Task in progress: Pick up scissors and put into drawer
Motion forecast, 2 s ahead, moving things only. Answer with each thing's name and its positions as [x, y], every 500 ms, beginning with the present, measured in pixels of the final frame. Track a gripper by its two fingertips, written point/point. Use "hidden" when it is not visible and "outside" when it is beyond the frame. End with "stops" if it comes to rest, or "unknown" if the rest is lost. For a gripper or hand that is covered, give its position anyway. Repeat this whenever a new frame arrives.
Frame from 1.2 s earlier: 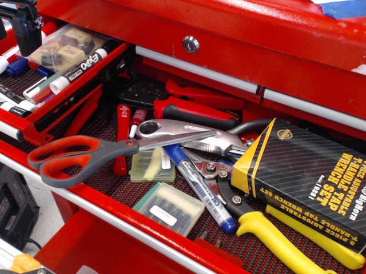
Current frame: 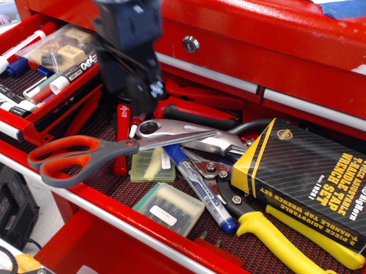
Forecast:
gray and orange scissors: [103, 153] [103, 153] [103, 153] [86, 127] [69, 102]
black robot gripper: [142, 115]/[114, 92] [140, 144]/[113, 119] [137, 173]/[112, 146] [121, 144]/[101, 124] [104, 116]/[91, 102]

